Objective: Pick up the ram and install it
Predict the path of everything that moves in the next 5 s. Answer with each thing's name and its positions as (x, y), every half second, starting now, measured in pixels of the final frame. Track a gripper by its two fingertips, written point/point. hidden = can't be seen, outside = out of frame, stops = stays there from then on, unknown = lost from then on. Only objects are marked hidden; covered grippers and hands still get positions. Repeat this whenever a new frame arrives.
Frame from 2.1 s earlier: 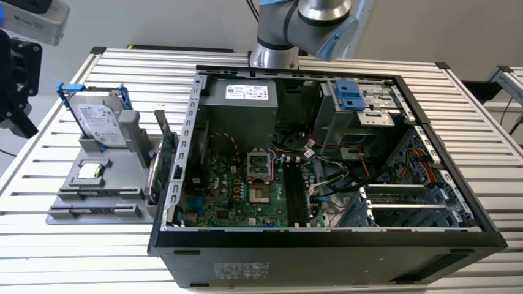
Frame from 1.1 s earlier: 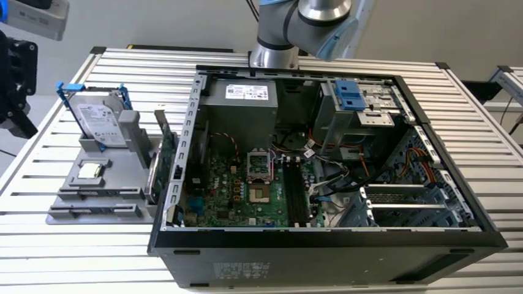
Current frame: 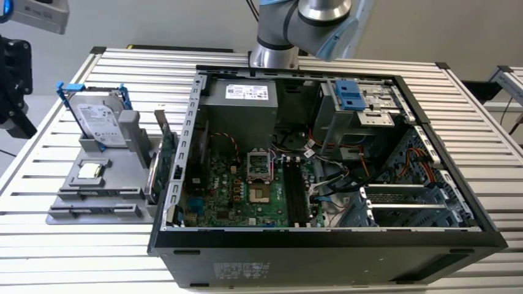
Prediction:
gripper: (27, 133)/(27, 133) (27, 134)/(27, 134) (28, 134)/(28, 134) (28, 134)/(28, 134) (29, 135)/(29, 135) (28, 135)/(28, 135) (28, 135)/(28, 135) (29, 103)/(14, 155) (27, 104)/(15, 155) (28, 104)/(15, 156) (32, 104)/(13, 157)

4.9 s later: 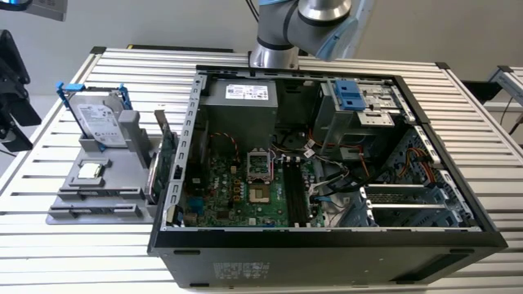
gripper: (32, 104)/(13, 156) (36, 105)/(11, 158) (39, 106)/(10, 159) (41, 107)/(11, 160) (43, 108)/(12, 161) (44, 109)/(13, 162) (45, 110)/(14, 163) (47, 111)/(16, 164) (48, 113)/(17, 165) stops

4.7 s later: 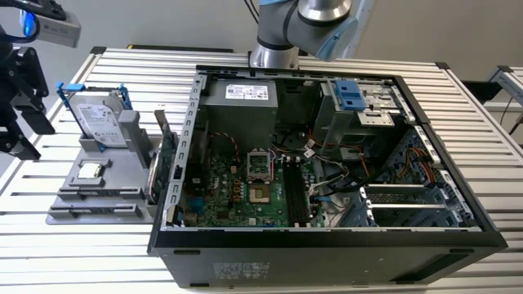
gripper: (49, 114)/(18, 166) (51, 115)/(21, 168) (53, 117)/(24, 169) (55, 118)/(26, 170) (55, 119)/(26, 171) (56, 121)/(28, 172) (57, 123)/(29, 174) (58, 125)/(31, 176) (60, 127)/(32, 179) (61, 130)/(34, 181) (62, 132)/(35, 183)

